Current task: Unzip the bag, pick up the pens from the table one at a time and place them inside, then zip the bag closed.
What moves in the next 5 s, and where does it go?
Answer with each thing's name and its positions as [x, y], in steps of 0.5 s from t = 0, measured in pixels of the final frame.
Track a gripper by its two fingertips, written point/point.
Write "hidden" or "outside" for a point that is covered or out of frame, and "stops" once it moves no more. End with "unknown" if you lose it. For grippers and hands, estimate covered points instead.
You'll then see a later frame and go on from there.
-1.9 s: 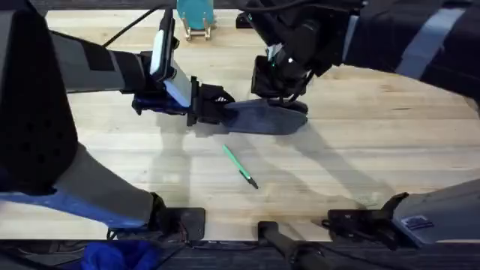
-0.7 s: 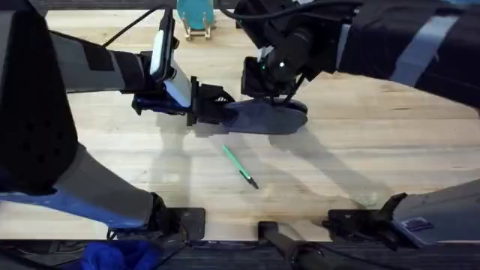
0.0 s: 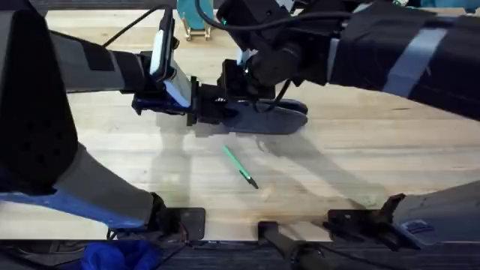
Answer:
robot's left gripper: [238, 109]/[238, 109] [238, 108]/[238, 109] [239, 108]/[239, 108] [239, 108]/[239, 109] [239, 94]/[239, 125] [237, 91]/[238, 123] [234, 91]/[234, 128] [225, 104]/[227, 144] [209, 94]/[226, 126] [187, 88]/[217, 114] [186, 89]/[217, 113]
robot's right gripper: [228, 96]/[228, 96] [229, 96]/[229, 96] [223, 82]/[255, 84] [223, 83]/[266, 84] [235, 83]/[278, 83] [243, 80]/[285, 80] [246, 77]/[288, 78] [248, 73]/[292, 74] [255, 65]/[299, 66] [265, 65]/[311, 61] [283, 55]/[326, 37]

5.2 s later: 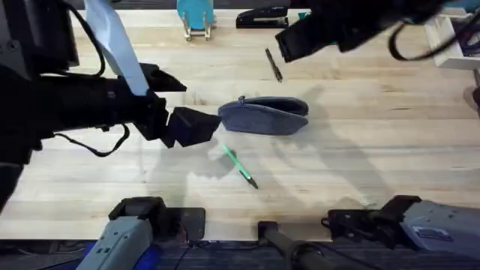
robot's right gripper: [287, 47]/[315, 31] [292, 54]/[292, 54] [293, 75]/[293, 74] [283, 87]/[283, 87] [275, 94]/[275, 94] [273, 105]/[273, 105] [271, 110]/[271, 110] [269, 121]/[273, 101] [268, 127]/[274, 96] [269, 128]/[276, 97] [268, 122]/[283, 92]

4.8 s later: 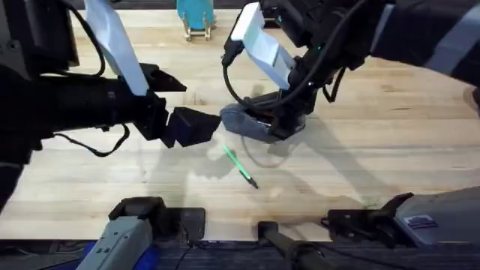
black pen: hidden [274, 65] [274, 65] [274, 65] [274, 65] [274, 65] [274, 65] [274, 64] [276, 56] [279, 43] [289, 46]
robot's right gripper: [273, 128]/[283, 97] [255, 93]/[278, 65] [253, 69]/[285, 47] [261, 53]/[295, 37] [261, 51]/[292, 40] [255, 62]/[284, 54] [259, 70]/[283, 65] [271, 67]/[276, 67] [273, 66]/[273, 66] [279, 43]/[279, 43] [296, 42]/[296, 42]

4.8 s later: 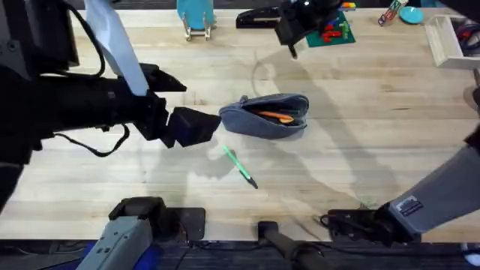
black pen: [287, 40] [292, 56] [296, 71] [294, 91] [283, 107] [275, 111] [271, 113] [272, 118] stops
robot's left gripper: [187, 89]/[217, 113] [186, 89]/[217, 113] [186, 89]/[217, 113] [186, 89]/[217, 113] [187, 89]/[217, 113] [187, 89]/[217, 113] [187, 89]/[217, 113] [186, 89]/[217, 113] [186, 89]/[217, 113] [187, 88]/[217, 113] [179, 104]/[214, 104]
robot's right gripper: [289, 40]/[289, 40] [296, 53]/[297, 53] [303, 74]/[303, 73] [298, 99]/[298, 99] [288, 113]/[288, 112] [283, 115]/[283, 115] [281, 113]/[281, 113] [281, 129]/[281, 96] [281, 128]/[284, 94] [287, 107]/[308, 71] [299, 102]/[329, 71]

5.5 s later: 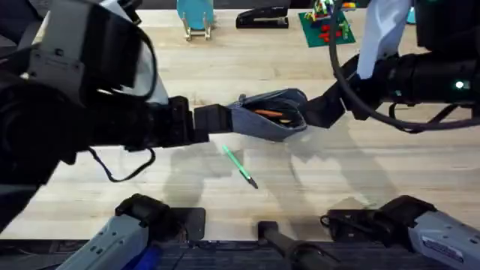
green pen: [240, 167] [240, 167] [240, 167] [240, 167] [240, 167] [239, 168] [236, 171] [238, 163] [258, 131] [278, 105] [281, 105]
robot's left gripper: [181, 134]/[221, 126] [193, 151]/[233, 134] [205, 158]/[240, 138] [220, 161]/[255, 144] [222, 169]/[254, 152] [221, 174]/[250, 158] [235, 168]/[236, 168] [236, 161]/[236, 161] [254, 130]/[255, 130] [275, 106]/[275, 106] [273, 88]/[273, 88]
robot's right gripper: [302, 102]/[334, 74] [312, 103]/[347, 83] [312, 103]/[347, 83] [312, 103]/[347, 82] [312, 103]/[347, 82] [312, 103]/[347, 82] [312, 103]/[347, 82] [312, 103]/[347, 82] [315, 101]/[351, 79] [326, 104]/[364, 81] [342, 123]/[383, 97]

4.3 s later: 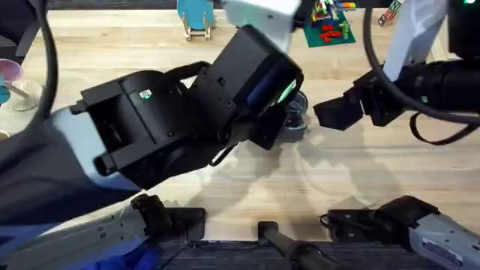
green pen: [276, 105] [280, 105] [284, 106] [284, 107] [274, 110] [264, 105] stops
robot's left gripper: [273, 111]/[273, 111] [280, 96]/[280, 96] [281, 89]/[281, 90] [285, 108]/[285, 108] [272, 109]/[272, 109] [263, 88]/[270, 124] [265, 84]/[272, 120] [254, 65]/[268, 106] [231, 62]/[248, 99] [200, 44]/[219, 82] [206, 64]/[218, 101]
robot's right gripper: [318, 104]/[354, 82] [337, 119]/[376, 94] [349, 127]/[391, 98] [350, 129]/[391, 99] [350, 128]/[391, 100] [350, 128]/[391, 100] [350, 128]/[391, 100] [350, 128]/[391, 100] [350, 128]/[391, 100] [350, 124]/[392, 95] [350, 124]/[392, 95]

